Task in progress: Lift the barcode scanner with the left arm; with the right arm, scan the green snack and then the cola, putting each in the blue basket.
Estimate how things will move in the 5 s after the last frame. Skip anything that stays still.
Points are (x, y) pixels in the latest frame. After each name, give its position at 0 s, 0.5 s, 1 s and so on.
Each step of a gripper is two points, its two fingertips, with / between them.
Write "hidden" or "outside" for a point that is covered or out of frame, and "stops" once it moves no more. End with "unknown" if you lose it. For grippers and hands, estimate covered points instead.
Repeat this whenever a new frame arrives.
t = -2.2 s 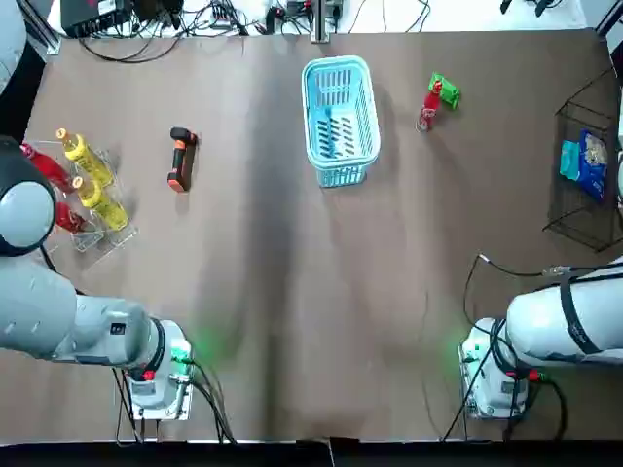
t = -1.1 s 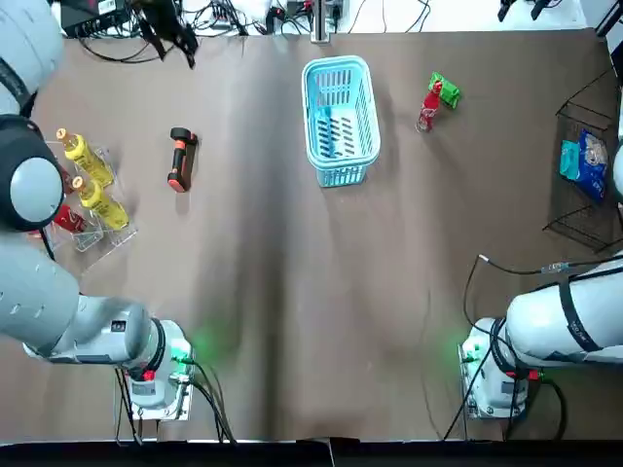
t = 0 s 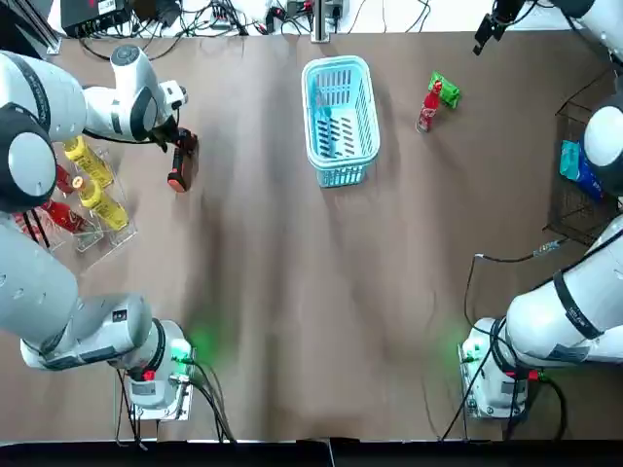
black and orange barcode scanner: (181, 159) (181, 159) (181, 159) (181, 157) (181, 150) (180, 144) (181, 128) (184, 102) (190, 81) (203, 76) (217, 75)
green snack packet: (445, 91) (445, 91) (445, 91) (445, 90) (445, 90) (446, 89) (452, 77) (462, 54) (461, 33) (429, 14) (399, 0)
left gripper: (165, 152)/(191, 156) (168, 155)/(193, 159) (173, 158)/(191, 161) (177, 157)/(188, 159) (176, 151)/(187, 153) (176, 145)/(187, 148) (176, 128)/(188, 131) (179, 101)/(190, 105) (184, 80)/(196, 84) (197, 75)/(210, 79) (210, 74)/(222, 80)
right gripper: (476, 54)/(497, 40) (466, 74)/(476, 59) (454, 90)/(460, 74) (446, 99)/(453, 82) (445, 97)/(451, 83) (444, 95)/(450, 84) (448, 81)/(454, 73) (459, 59)/(465, 51) (458, 37)/(464, 29) (426, 15)/(432, 11) (398, 0)/(403, 0)

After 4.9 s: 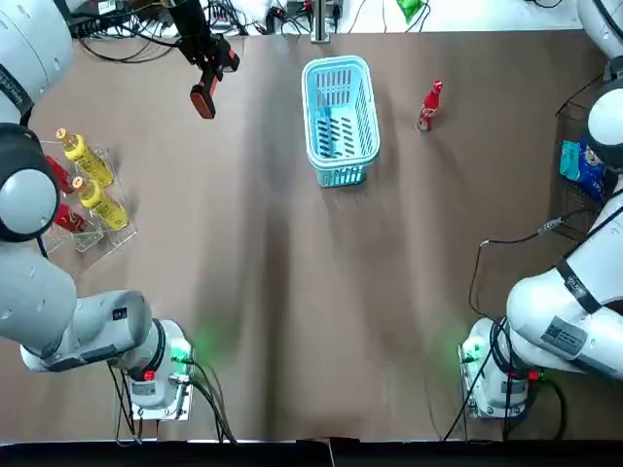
black and orange barcode scanner: (214, 75) (223, 77) (220, 76) (221, 47) (222, 14) (237, 15) (253, 26) (269, 27) (286, 14) (304, 1) (325, 0)
green snack packet: (407, 0) (377, 0) (372, 0) (363, 3) (352, 6) (349, 6) (350, 5) (350, 3) hidden hidden hidden
left gripper: (207, 74)/(220, 79) (216, 76)/(229, 82) (211, 73)/(225, 80) (212, 44)/(227, 50) (214, 12)/(231, 16) (228, 12)/(244, 17) (244, 23)/(261, 29) (259, 23)/(275, 29) (276, 12)/(293, 15) (294, 1)/(310, 1) (315, 0)/(331, 0)
right gripper: (405, 0)/(411, 0) (378, 0)/(382, 0) (371, 0)/(376, 0) (363, 0)/(367, 0) (353, 0)/(358, 0) (351, 0)/(356, 0) (352, 0)/(357, 0) (352, 0)/(357, 0) outside outside outside

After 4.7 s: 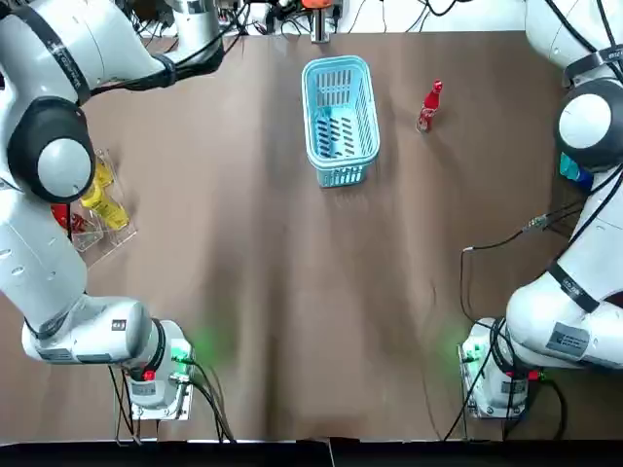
black and orange barcode scanner: (315, 0) (332, 0) (333, 0) (329, 2) (301, 39) (265, 70) (246, 76) (242, 76) (238, 75) stops
green snack packet: hidden hidden hidden (381, 4) (368, 45) (353, 95) (349, 106) (345, 116) (342, 125) (340, 131) (340, 131)
left gripper: (306, 0)/(322, 0) (321, 0)/(338, 0) (322, 0)/(338, 0) (318, 1)/(334, 4) (292, 37)/(306, 36) (258, 70)/(271, 69) (239, 76)/(252, 77) (235, 76)/(248, 77) (231, 75)/(244, 77) stops
right gripper: outside outside outside (392, 10)/(386, 0) (376, 49)/(367, 40) (359, 94)/(347, 90) (355, 102)/(344, 98) (390, 85)/(376, 79) (424, 69)/(409, 59) (449, 65)/(431, 54) (453, 85)/(433, 75)

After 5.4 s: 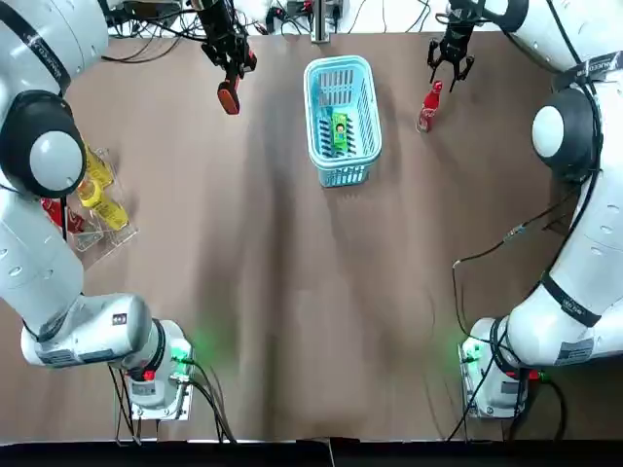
black and orange barcode scanner: (236, 77) (236, 77) (235, 77) (234, 76) (234, 75) (242, 68) (261, 56) (277, 55) (293, 65) (301, 64) (307, 63)
red cola bottle: (429, 107) (430, 108) (429, 107) (420, 100) (411, 90) (395, 74) (365, 65) (352, 56) stops
left gripper: (229, 77)/(242, 79) (229, 77)/(242, 79) (229, 77)/(242, 79) (228, 76)/(241, 78) (227, 75)/(241, 77) (235, 67)/(248, 69) (255, 54)/(267, 57) (272, 53)/(282, 53) (287, 63)/(297, 60) (295, 62)/(305, 59) (301, 61)/(311, 58)
right gripper: (451, 92)/(430, 83) (447, 91)/(432, 84) (442, 89)/(433, 85) (436, 81)/(427, 77) (430, 70)/(422, 66) (418, 51)/(410, 47) (390, 42)/(382, 37) (376, 34)/(370, 29) stops

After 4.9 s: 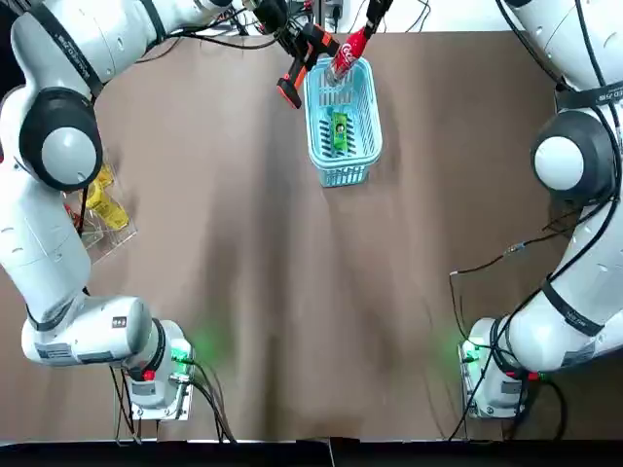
black and orange barcode scanner: (307, 62) (308, 64) (309, 66) (298, 65) (251, 64) (218, 74) (207, 101) (209, 118) (210, 131) stops
red cola bottle: (349, 54) (351, 54) (353, 54) (360, 52) (368, 60) (364, 96) (351, 124) (349, 134) (348, 142) stops
left gripper: (301, 60)/(311, 57) (301, 63)/(312, 61) (302, 65)/(314, 65) (290, 64)/(304, 65) (244, 64)/(257, 64) (212, 76)/(224, 76) (202, 104)/(213, 104) (203, 121)/(215, 121) (201, 128)/(214, 128) (188, 107)/(208, 109) (173, 76)/(199, 81)
right gripper: (372, 33)/(365, 28) (374, 32)/(367, 27) (377, 31)/(369, 26) (383, 29)/(375, 24) (391, 38)/(382, 34) (379, 75)/(369, 72) (361, 105)/(350, 103) (357, 121)/(346, 120) (356, 129)/(343, 128) (362, 119)/(339, 118) (383, 88)/(352, 86)

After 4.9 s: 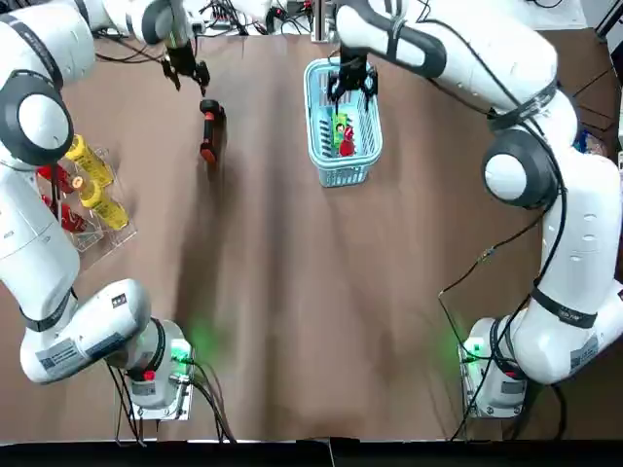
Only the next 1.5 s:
left gripper: (178, 91)/(203, 95) (158, 38)/(187, 45) (142, 20)/(173, 27) (138, 19)/(169, 25)
right gripper: (367, 111)/(336, 110) (423, 31)/(393, 25) outside outside

